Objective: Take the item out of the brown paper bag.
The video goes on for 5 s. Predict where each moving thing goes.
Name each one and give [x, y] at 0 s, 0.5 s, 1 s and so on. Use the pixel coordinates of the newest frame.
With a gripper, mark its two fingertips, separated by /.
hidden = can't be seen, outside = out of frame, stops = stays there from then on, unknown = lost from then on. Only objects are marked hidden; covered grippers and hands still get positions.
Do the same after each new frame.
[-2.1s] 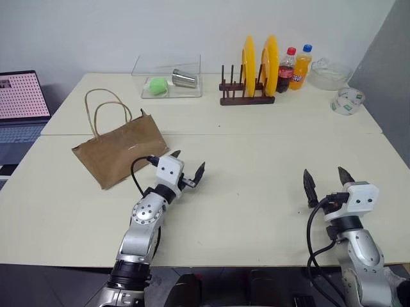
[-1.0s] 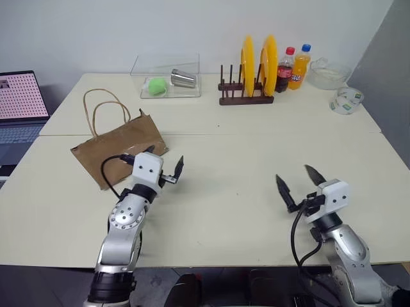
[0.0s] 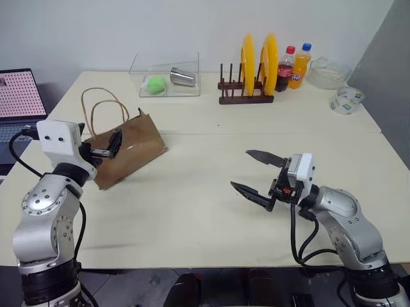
brown paper bag: [120, 146] [120, 146] [119, 146] [117, 143] [115, 142] [137, 126] [161, 115] [194, 122] [228, 130] [234, 130] [220, 130]
left gripper: [84, 123]/[120, 129] [78, 117]/[112, 120] [79, 99]/[111, 104] [83, 80]/[111, 89] [95, 80]/[106, 85] [123, 62]/[129, 66] [154, 50]/[156, 52] [199, 58]/[201, 61] [245, 67]/[247, 70] [250, 71]/[252, 74] [240, 72]/[243, 81]
right gripper: [231, 182]/[245, 152] [222, 184]/[233, 148] [221, 183]/[232, 146] [221, 182]/[233, 146] [224, 180]/[236, 145] [227, 184]/[241, 148] [232, 186]/[247, 151] [240, 183]/[261, 154] [248, 180]/[274, 158] [248, 180]/[275, 158] [245, 180]/[271, 157]

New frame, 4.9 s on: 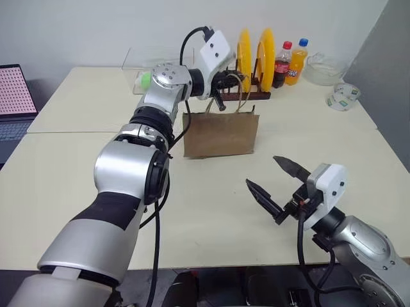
brown paper bag: [221, 130] [217, 131] [213, 130] [214, 130] [212, 130] [213, 130] [212, 130] [210, 133] [212, 138] [214, 147] [219, 176]
left gripper: [243, 75]/[245, 77] [220, 80]/[226, 102] [188, 115]/[196, 136] [184, 136]/[198, 158] [187, 150]/[204, 172] [187, 156]/[202, 181] [191, 158]/[205, 183] [197, 159]/[211, 185] [197, 163]/[208, 191] [192, 168]/[197, 197] [192, 178]/[192, 210]
right gripper: [246, 179]/[273, 157] [245, 168]/[270, 146] [255, 138]/[276, 120] [251, 108]/[260, 98] [239, 106]/[240, 102] [230, 103]/[233, 100] [230, 93]/[233, 90] [231, 108]/[233, 105] [223, 128]/[225, 126] [223, 151]/[224, 148] [228, 171]/[230, 168]

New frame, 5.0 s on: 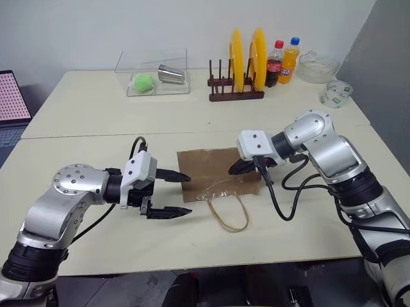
brown paper bag: [220, 178] [228, 176] [230, 175] [230, 175] [230, 174] [230, 162] [231, 161] [231, 158] [231, 153] [231, 152] [229, 151]
left gripper: [192, 179]/[192, 211] [206, 165]/[207, 201] [227, 191]/[215, 223] [238, 187]/[228, 217] [246, 187]/[238, 211] [249, 157]/[247, 161] [246, 153]/[244, 157] [245, 140]/[243, 143] [236, 114]/[235, 117] [237, 101]/[236, 104] [239, 90]/[239, 94]
right gripper: [229, 173]/[230, 169] [241, 183]/[241, 162] [252, 237]/[260, 209] [257, 248]/[266, 219] [258, 245]/[269, 217] [247, 236]/[260, 209] [233, 221]/[242, 197] [238, 215]/[240, 213] [238, 213]/[240, 210] [238, 211]/[242, 204] [238, 209]/[245, 196]

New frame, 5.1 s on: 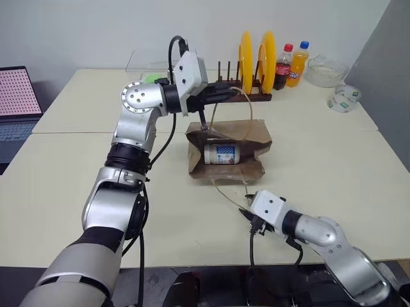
brown paper bag: [229, 151] [229, 152] [228, 152] [227, 152] [225, 153] [226, 151] [217, 146] [236, 145] [238, 141] stops
white jar with blue label: [222, 154] [221, 155] [220, 155] [219, 155] [218, 156] [219, 155] [202, 153] [202, 119] [288, 27] [324, 126] [316, 163]
left gripper: [240, 89]/[239, 93] [242, 95]/[242, 99] [242, 91]/[242, 95] [240, 84]/[240, 89] [240, 82]/[238, 86] [236, 83]/[234, 87] [230, 83]/[228, 86] [231, 82]/[229, 85] [231, 84]/[229, 87] stops
right gripper: [238, 209]/[245, 195] [232, 189]/[242, 174] [221, 175]/[230, 159] [215, 168]/[219, 151] [211, 166]/[214, 149] [215, 164]/[216, 147] [201, 165]/[202, 141] [200, 142]/[215, 109] [267, 51]/[298, 27] [317, 141]/[333, 119] [321, 175]/[335, 152]

